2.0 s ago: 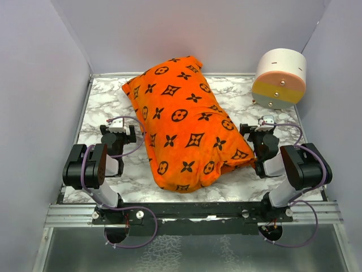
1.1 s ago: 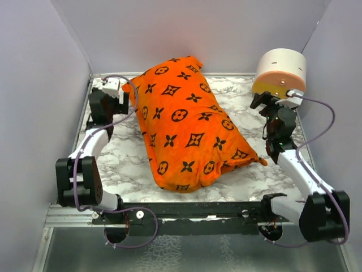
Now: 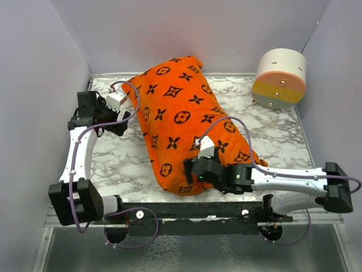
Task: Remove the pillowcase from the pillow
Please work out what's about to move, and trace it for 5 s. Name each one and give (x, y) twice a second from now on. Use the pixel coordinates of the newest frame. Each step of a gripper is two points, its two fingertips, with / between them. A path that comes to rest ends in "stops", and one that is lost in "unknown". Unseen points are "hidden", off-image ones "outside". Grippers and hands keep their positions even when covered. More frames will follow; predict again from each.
orange patterned pillowcase: (187, 126) (190, 115) (185, 110) (175, 109) (169, 108) (169, 109) (169, 109) (171, 110) (179, 117) (175, 133) (173, 152)
robot's left gripper: (111, 118)/(128, 128) (122, 85)/(139, 95) (129, 94)/(140, 102) (126, 127)/(127, 127) (109, 125)/(113, 128) (98, 125)/(111, 137) (102, 140)/(114, 151) (108, 135)/(109, 135) (109, 134)/(109, 135) (93, 102)/(94, 103) (100, 112)/(101, 112)
robot's right gripper: (185, 170)/(204, 162) (213, 154)/(231, 156) (236, 128)/(253, 134) (226, 125)/(243, 129) (219, 112)/(238, 114) (226, 137)/(245, 137) (213, 137)/(229, 134) (217, 134)/(218, 134) (229, 142)/(230, 141) (244, 129)/(245, 129) (230, 131)/(232, 131)

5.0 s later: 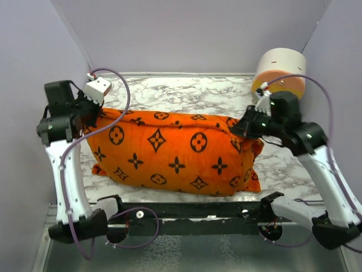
orange patterned pillowcase: (173, 152) (169, 128) (169, 116) (168, 117) (159, 120) (151, 120) (150, 120) (150, 120) (150, 120) (149, 120) (146, 120)
robot's left gripper: (100, 112)/(101, 112) (95, 69)/(112, 76) (113, 77)/(133, 90) (132, 110)/(134, 113) (132, 90)/(145, 106) (181, 88)/(192, 103) (201, 94)/(212, 112) (204, 102)/(212, 116) (199, 104)/(200, 105) (181, 100)/(181, 100) (166, 104)/(166, 104)
robot's right gripper: (230, 131)/(231, 131) (204, 83)/(217, 86) (211, 91)/(228, 95) (207, 103)/(222, 106) (190, 112)/(202, 113) (199, 115)/(210, 118) (217, 122)/(230, 128) (214, 124)/(221, 128) (216, 129)/(216, 129) (220, 131)/(220, 132) (224, 120)/(225, 120)

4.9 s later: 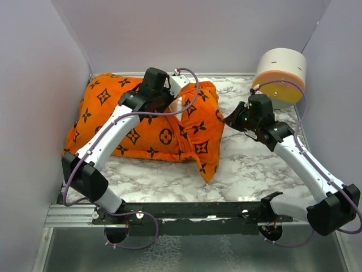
orange patterned pillowcase: (146, 120) (144, 121) (143, 122) (143, 122) (152, 116) (162, 110) (169, 107) (166, 115) (167, 120) (170, 129) (166, 118)
robot's left gripper: (166, 104)/(166, 104) (164, 107)/(165, 107) (163, 108)/(164, 108) (163, 108)/(163, 108) (162, 108)/(163, 109) (139, 42)/(156, 56) (156, 55)/(170, 72) (148, 45)/(163, 67) (164, 50)/(175, 74) (186, 79)/(188, 82) (180, 60)/(180, 60)
robot's right gripper: (224, 120)/(225, 120) (182, 115)/(193, 116) (177, 118)/(190, 118) (202, 118)/(202, 118) (211, 114)/(212, 114) (196, 38)/(196, 38) (167, 49)/(167, 49) (164, 59)/(164, 58) (167, 67)/(168, 67) (174, 77)/(174, 77) (177, 70)/(178, 70)

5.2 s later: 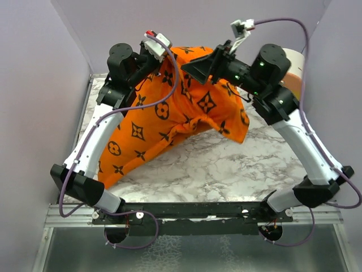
orange patterned pillowcase: (164, 112) (140, 116) (139, 116) (151, 76) (161, 47) (161, 58) (173, 57) (175, 58) (170, 59) (160, 61) (158, 59)
robot's left gripper: (167, 49)/(168, 50) (150, 48)/(151, 49) (147, 44)/(148, 45) (126, 7)/(127, 7) (132, 45)/(133, 45) (152, 65)/(153, 66) (178, 68)/(178, 69) (175, 68)/(175, 69) (168, 63)/(172, 69) (168, 70)/(174, 83) (154, 78)/(161, 96)
robot's right gripper: (182, 65)/(190, 61) (200, 105)/(214, 104) (168, 118)/(181, 119) (163, 62)/(164, 62) (185, 53)/(186, 53) (192, 63)/(211, 62) (191, 74)/(204, 78) (190, 74)/(194, 76) (185, 76)/(186, 76) (173, 78)/(174, 79) (169, 74)/(170, 74)

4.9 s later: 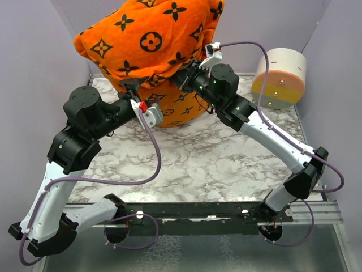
orange patterned pillowcase: (158, 59) (158, 60) (158, 60) (159, 60) (159, 60) (160, 61) (159, 61) (160, 63) (163, 67) (163, 66) (163, 64)
white pillow: hidden hidden hidden hidden (161, 63) (161, 64) (161, 64) (161, 65) (165, 70) stops
robot's left gripper: (152, 78)/(161, 98) (162, 74)/(166, 87) (162, 67)/(163, 69) (164, 64)/(169, 76) (168, 62)/(168, 63) (172, 66)/(172, 67) (171, 66)/(172, 67) (167, 66)/(168, 67) (167, 60)/(168, 61) (172, 67)/(173, 68) (175, 66)/(176, 67)
robot's right gripper: (169, 73)/(170, 73) (168, 75)/(169, 75) (169, 79)/(169, 79) (170, 85)/(170, 85) (176, 91)/(177, 92) (189, 88)/(190, 88) (184, 79)/(195, 82) (189, 84)/(190, 85) (198, 95)/(199, 95) (214, 84)/(227, 88) (176, 89)/(194, 83)

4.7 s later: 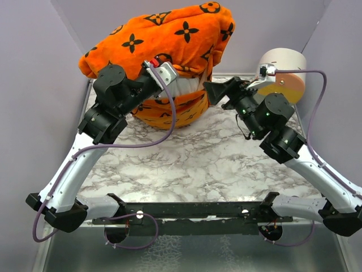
orange patterned pillowcase: (163, 65) (163, 63) (162, 62) (151, 69) (139, 76) (129, 84) (145, 88) (149, 84) (148, 81) stops
white pillow: (165, 69) (164, 67) (163, 65) (153, 71) (141, 79) (131, 87) (148, 90) (152, 86) (150, 82) (151, 84) hidden
robot's left gripper: (174, 67)/(175, 68) (176, 66)/(177, 67) (179, 69)/(179, 70) (174, 63)/(175, 64) (170, 59)/(170, 61) (166, 46)/(167, 47) (178, 48)/(179, 49) (174, 48)/(175, 49) (181, 63)/(182, 64) (188, 67)/(189, 69) (195, 73)/(195, 74)
robot's right gripper: (205, 82)/(221, 83) (171, 91)/(192, 84) (169, 78)/(192, 72) (165, 61)/(173, 57) (156, 74)/(157, 74) (145, 95)/(146, 94) (162, 133)/(162, 132) (164, 167)/(165, 166) (187, 99)/(198, 93) (170, 86)/(189, 77) (174, 81)/(197, 71)

